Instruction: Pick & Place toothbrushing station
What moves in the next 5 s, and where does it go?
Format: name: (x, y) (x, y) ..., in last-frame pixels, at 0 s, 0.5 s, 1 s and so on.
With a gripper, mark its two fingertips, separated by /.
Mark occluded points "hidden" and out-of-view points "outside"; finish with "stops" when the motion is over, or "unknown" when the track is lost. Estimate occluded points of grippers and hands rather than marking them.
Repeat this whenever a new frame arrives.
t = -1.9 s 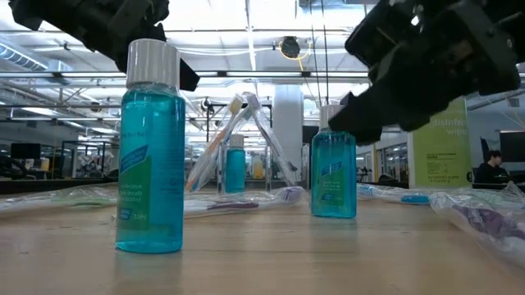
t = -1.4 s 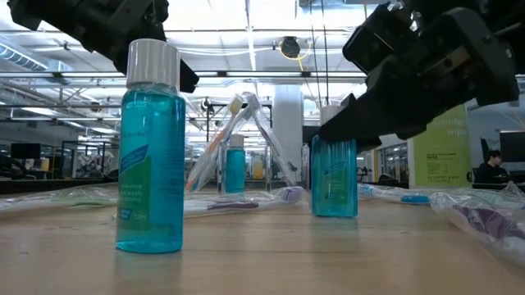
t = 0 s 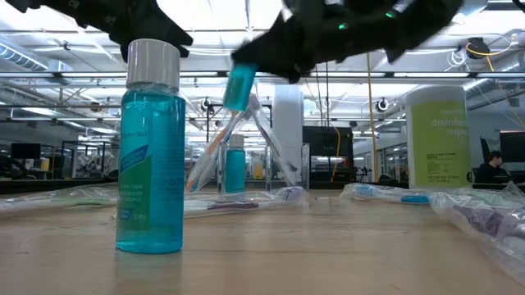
blue mouthwash bottle: (241, 80) (250, 111) (257, 138) (257, 153) (257, 163) stops
robot's left gripper: (189, 52)/(193, 41) (186, 60)/(190, 50) (186, 62)/(190, 51) (186, 62)/(190, 50) (186, 62)/(190, 50) (186, 62)/(190, 50) (181, 50)/(177, 32) (165, 20)/outside (147, 2)/outside outside outside
robot's right gripper: (234, 60)/(236, 66) (242, 104)/(245, 107) (246, 128)/(251, 129) (248, 135)/(254, 136) (253, 143)/(259, 143) (233, 106)/(242, 108) (225, 47)/(224, 69) (307, 74)/(299, 90) (381, 143)/(390, 146) (395, 195)/(399, 195) (389, 200)/(391, 195)

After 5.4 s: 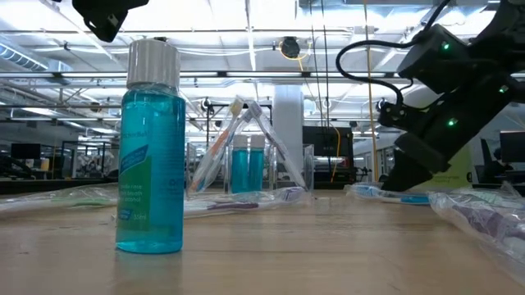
wrapped blue toothbrush: (402, 193) (371, 149) (336, 46) (288, 78) (277, 120) (287, 140) (290, 143) stops
robot's left gripper: outside outside (162, 11)/outside (179, 25)/(172, 4) (181, 30)/(176, 11) (178, 29)/(171, 9) (178, 29)/(170, 8) (178, 29)/(170, 8) (177, 31)/(170, 9) (172, 73)/(167, 51) (109, 174)/(116, 163)
robot's right gripper: (384, 197)/(385, 196) (333, 131)/(333, 131) (316, 14)/(316, 15) (268, 42)/(268, 42) (250, 94)/(251, 95) (275, 115)/(275, 115) (274, 121)/(281, 125) (272, 102)/(284, 109) (277, 67)/(286, 75) (333, 52)/(335, 65) (369, 114)/(369, 120)

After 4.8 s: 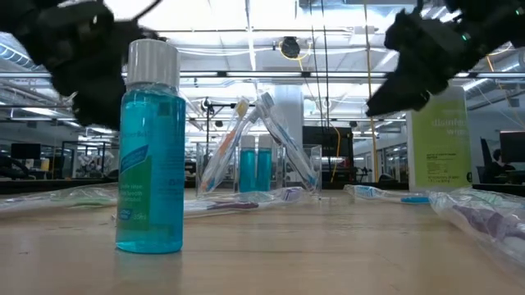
wrapped green toothbrush: (66, 201) (62, 202) (68, 202) (74, 202) (79, 202) (79, 186) (71, 147) (166, 55) (219, 69) (227, 116) (228, 145)
robot's left gripper: (144, 136)/(146, 122) (108, 197)/(117, 188) (118, 195)/(127, 189) (131, 184)/(141, 176) (139, 204)/(150, 199) (138, 205)/(141, 204) (136, 166)/(137, 166) (206, 1)/outside (235, 34)/(235, 34) (248, 99)/(248, 99) (241, 115)/(242, 115)
robot's right gripper: (368, 105)/(368, 114) (356, 97)/(356, 105) (350, 87)/(351, 97) stops

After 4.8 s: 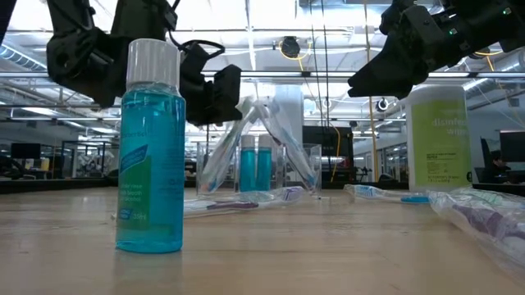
blue mouthwash bottle: (152, 147) (152, 147) (152, 147) (152, 147) (152, 147) (152, 147) (152, 147) (152, 147) (154, 147) (175, 139) (211, 126)
robot's left gripper: (241, 114)/(241, 114) (244, 117)/(244, 117) (242, 120)/(248, 116) (237, 106)/(246, 100) outside outside outside (213, 104)/(162, 71) (200, 100)/(151, 68) (205, 96)/(181, 77) (253, 53)/(247, 33)
robot's right gripper: (349, 84)/(349, 94) (349, 84)/(350, 94) (349, 84)/(350, 94) (349, 84)/(350, 94) (353, 80)/(352, 92) (353, 79)/(352, 90) (351, 75)/(350, 87) (346, 63)/(347, 78) stops

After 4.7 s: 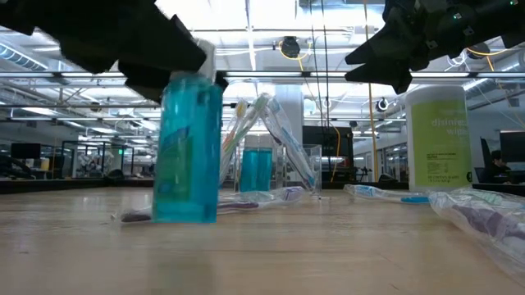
blue mouthwash bottle: (189, 133) (226, 122) (262, 111) (254, 134) (253, 156) (256, 164) stops
robot's left gripper: (221, 86)/(203, 65) (265, 39)/(266, 26) (265, 94)/(270, 90) (260, 115)/(264, 112) (260, 135)/(265, 133) (259, 135)/(265, 131) (232, 60)/(233, 48) (196, 40)/(198, 33) stops
robot's right gripper: (346, 62)/(346, 77) (345, 60)/(346, 76) (345, 59)/(344, 73) (344, 57)/(344, 71) (343, 58)/(343, 73) (342, 53)/(341, 68) (341, 51)/(340, 65) (338, 56)/(337, 72) (329, 80)/(329, 91) (389, 172)/(392, 173) (383, 201)/(386, 199)

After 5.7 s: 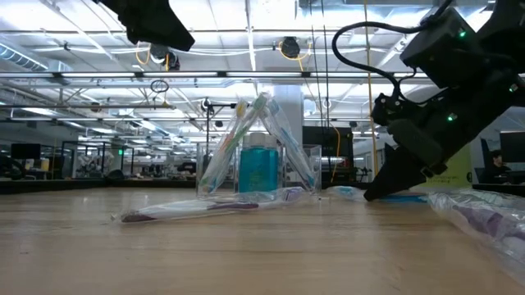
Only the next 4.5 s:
wrapped blue toothbrush: (398, 197) (391, 159) (369, 97) (315, 63) (287, 105) (290, 124) (293, 140) (295, 145) stops
robot's left gripper: (190, 48)/(194, 42) (191, 54)/(195, 48) (192, 54)/(194, 47) (199, 36)/(202, 28) (202, 31)/(204, 24) (203, 31)/(204, 23) (201, 34)/(203, 27) (201, 34)/(203, 26) (201, 34)/(203, 26) (208, 35)/(207, 21)
robot's right gripper: (385, 215)/(386, 215) (381, 206)/(381, 206) (331, 60)/(331, 60) (291, 19)/(291, 19) (277, 85)/(277, 85) (279, 104)/(279, 104) (289, 117)/(289, 117) (289, 124)/(291, 124) (288, 101)/(298, 102) (302, 50)/(312, 54)

